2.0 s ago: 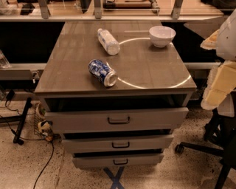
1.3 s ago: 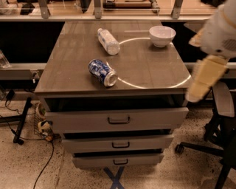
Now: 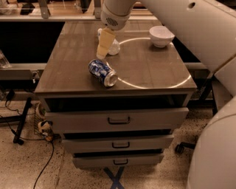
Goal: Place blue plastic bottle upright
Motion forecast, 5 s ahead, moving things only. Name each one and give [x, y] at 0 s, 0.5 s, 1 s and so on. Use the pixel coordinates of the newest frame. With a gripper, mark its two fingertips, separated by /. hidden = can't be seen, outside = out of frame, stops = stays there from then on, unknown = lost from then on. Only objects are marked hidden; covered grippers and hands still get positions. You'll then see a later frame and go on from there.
clear plastic bottle with blue label: [109, 42] [109, 42] [109, 42] [109, 42] [109, 42] [109, 42] [108, 42] [108, 37] [107, 32] [112, 26] [118, 20]
robot gripper with yellow fingers: [100, 57]/[108, 24] [97, 50]/[110, 23] [95, 42]/[112, 22] [92, 40]/[114, 25] [90, 41]/[114, 27] [88, 44]/[113, 31] [94, 47]/[111, 36] [96, 41]/[111, 32] [98, 35]/[111, 27] [103, 28]/[115, 21] [109, 21]/[119, 15]

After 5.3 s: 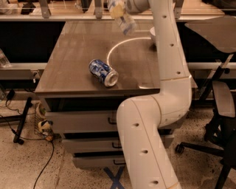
clear plastic bottle with blue label: [121, 16] [120, 21] [125, 24] [133, 25] [140, 26] [143, 23] [145, 19] [144, 19] [148, 21] [153, 27] [167, 31]
robot gripper with yellow fingers: [113, 16]/[121, 11] [111, 23]/[121, 17] [115, 26]/[125, 19] [122, 28]/[132, 20] [128, 29]/[139, 21] [131, 26]/[142, 19] [132, 22]/[144, 14] [131, 22]/[143, 14] [134, 24]/[146, 16] [139, 29]/[151, 22] [153, 33]/[164, 25]

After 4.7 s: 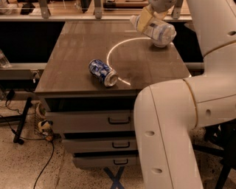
clear plastic bottle with blue label: [155, 30] [173, 30] [184, 30] [194, 32] [210, 36] [220, 40] [218, 44] [220, 59] [218, 60] [211, 51] [204, 47]
robot gripper with yellow fingers: [140, 31]/[152, 24] [158, 33]/[169, 25] [169, 34]/[178, 25] [179, 36]/[188, 27] [195, 41]/[203, 30] [205, 46]/[212, 34] [204, 49]/[211, 38] [205, 62]/[212, 49] [206, 60]/[212, 49] [198, 49]/[204, 40] [189, 45]/[198, 37]

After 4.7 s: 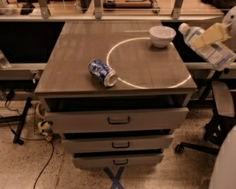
clear plastic bottle with blue label: [208, 47] [202, 47] [193, 45] [184, 43] [179, 38] [175, 33] [171, 28] [168, 24] [167, 24] [167, 25] [167, 27]
robot gripper with yellow fingers: [193, 45]/[201, 37] [188, 45]/[196, 37] [179, 44]/[189, 36] [171, 42]/[182, 35] [167, 38]/[178, 31] [164, 33]/[176, 27] [161, 28]/[174, 22] [159, 25]/[173, 20] [159, 25]/[174, 19] [159, 26]/[175, 20] [159, 29]/[175, 21]

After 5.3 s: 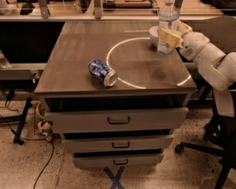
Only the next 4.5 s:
clear plastic bottle with blue label: [167, 28] [170, 34] [168, 40] [168, 41] [168, 43] [169, 45] [171, 45] stops
robot gripper with yellow fingers: [159, 30]/[175, 23] [162, 38]/[178, 30] [160, 43]/[176, 36] [160, 44]/[175, 37] [161, 47]/[176, 39] [163, 50]/[177, 41] [166, 51]/[178, 42] [166, 53]/[179, 42] [169, 53]/[186, 37] [174, 52]/[195, 28]

